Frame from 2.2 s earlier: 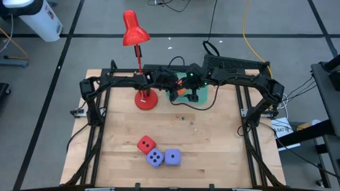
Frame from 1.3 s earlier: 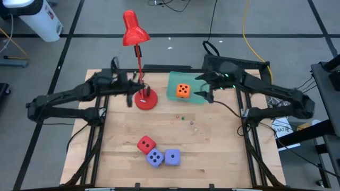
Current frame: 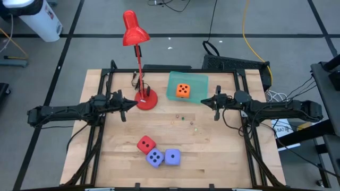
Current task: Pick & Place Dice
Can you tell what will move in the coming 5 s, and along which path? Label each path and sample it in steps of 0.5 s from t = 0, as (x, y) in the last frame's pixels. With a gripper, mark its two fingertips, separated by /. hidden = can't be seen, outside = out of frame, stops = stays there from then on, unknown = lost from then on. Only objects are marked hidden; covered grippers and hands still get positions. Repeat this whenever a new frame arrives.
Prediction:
purple foam die: (173, 157) (173, 157) (173, 157) (173, 157) (173, 157) (172, 157) (172, 158) (172, 156) (171, 149) (183, 119) (193, 94)
robot's left gripper: (138, 102)/(138, 102) (138, 103)/(138, 103) (138, 103)/(138, 103) (138, 102)/(138, 103) (138, 102)/(138, 102) (138, 102)/(138, 103) (138, 102)/(138, 103) (138, 102)/(138, 103) (138, 103)/(138, 104) (139, 105)/(139, 106) (150, 100)/(150, 100)
robot's right gripper: (201, 100)/(201, 100) (192, 110)/(193, 106) (183, 150)/(181, 135) (175, 161)/(174, 146) (173, 164)/(173, 149) (173, 165)/(173, 150) (173, 165)/(173, 150) (172, 163)/(172, 149) (172, 158)/(173, 143) (183, 129)/(186, 114) (192, 101)/(196, 88)

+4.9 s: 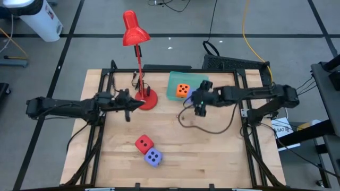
purple foam die: (193, 95) (191, 91) (197, 90) stops
robot's left gripper: (145, 102)/(145, 102) (171, 91)/(171, 91) (192, 90)/(192, 90) (198, 91)/(198, 91) (194, 88)/(194, 88) (195, 87)/(195, 87) (187, 80)/(187, 80) (153, 80)/(153, 80) (139, 96)/(139, 96) (128, 97)/(128, 97) (129, 101)/(129, 101)
robot's right gripper: (192, 104)/(196, 90) (188, 97)/(192, 84) (195, 97)/(199, 84) (197, 95)/(200, 82) (194, 95)/(196, 82) (195, 94)/(198, 81) (196, 92)/(199, 79) (200, 88)/(200, 86) (198, 104)/(198, 104) (203, 101)/(203, 101) (204, 103)/(204, 103)

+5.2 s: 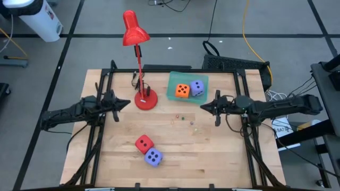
purple foam die: (154, 157) (154, 157) (154, 157) (154, 157) (154, 157) (155, 152) (158, 145) (159, 134) (159, 134) (159, 134) (161, 135)
robot's left gripper: (130, 101)/(130, 101) (130, 101)/(130, 101) (130, 101)/(130, 101) (131, 103)/(131, 104) (130, 114)/(130, 114) (132, 127)/(132, 127) (135, 128)/(135, 128) (138, 131)/(138, 131) (142, 126)/(142, 126) (148, 128)/(148, 128) (155, 130)/(155, 130)
robot's right gripper: (201, 106)/(201, 106) (184, 120)/(184, 120) (164, 141)/(165, 135) (155, 163)/(159, 147) (158, 166)/(163, 152) (157, 161)/(162, 147) (168, 142)/(175, 131) (166, 145)/(172, 132) (164, 146)/(169, 132) (166, 145)/(171, 132) (167, 144)/(171, 131)

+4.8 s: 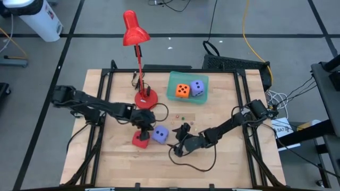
purple foam die: (160, 135) (162, 136) (163, 138) (166, 132) (170, 120) (176, 104) (181, 87) (185, 77) (185, 75) (183, 75) (178, 77)
robot's left gripper: (153, 129)/(153, 130) (158, 132)/(158, 132) (158, 135)/(158, 135) (164, 133)/(164, 133) (173, 122)/(173, 122) (178, 98)/(178, 98) (183, 80)/(183, 80) (183, 73)/(183, 73) (181, 71)/(181, 71) (177, 71)/(177, 71) (169, 68)/(169, 68)
robot's right gripper: (167, 144)/(171, 131) (164, 145)/(168, 132) (162, 143)/(166, 131) (163, 139)/(168, 126) (164, 123)/(172, 110) (172, 103)/(181, 91) (179, 85)/(187, 76) (184, 80)/(192, 72) (185, 79)/(193, 71) (187, 79)/(194, 72) (187, 80)/(193, 74)

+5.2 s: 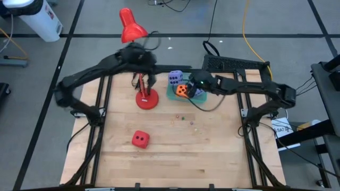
red foam die: (141, 139) (141, 139) (141, 139) (141, 139) (141, 139) (141, 139) (141, 139) (141, 139) (141, 139) (141, 139) (152, 137)
robot's left gripper: (162, 71)/(162, 71) (129, 84)/(129, 84) (119, 95)/(119, 96) (116, 94)/(116, 95) (132, 104)/(132, 104) (133, 105)/(133, 105) (135, 106)/(135, 106) (129, 106)/(129, 106) (127, 128)/(127, 128) (126, 141)/(126, 141) (145, 139)/(145, 140)
robot's right gripper: (185, 81)/(189, 76) (199, 93)/(199, 91) (210, 99)/(210, 99) (210, 102)/(210, 102) (210, 104)/(210, 104) (208, 100)/(208, 100) (201, 100)/(201, 100) (191, 103)/(191, 103) (183, 110)/(183, 110) stops

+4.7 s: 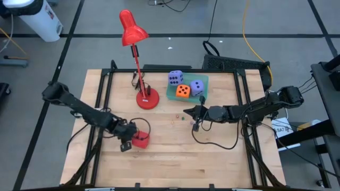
red foam die: (141, 139) (159, 136) (163, 136) (163, 136) (163, 136) (163, 136) (163, 136) (165, 136) (167, 136) (167, 138) (167, 140)
robot's left gripper: (132, 139)/(132, 140) (152, 136)/(152, 136) (150, 130)/(150, 130) (138, 124)/(138, 124) (131, 116)/(131, 117) (140, 125)/(140, 125) (145, 139)/(145, 139) (154, 140)/(154, 140) (158, 135)/(158, 136) (161, 137)/(161, 137) (161, 138)/(161, 139)
robot's right gripper: (183, 110)/(183, 110) (183, 113)/(183, 113) (182, 119)/(182, 119) (183, 120)/(183, 119) (182, 120)/(182, 120) (181, 123)/(181, 122) (185, 143)/(185, 130) (177, 148)/(179, 134) (172, 144)/(175, 130) (168, 145)/(171, 131) (165, 145)/(168, 132)

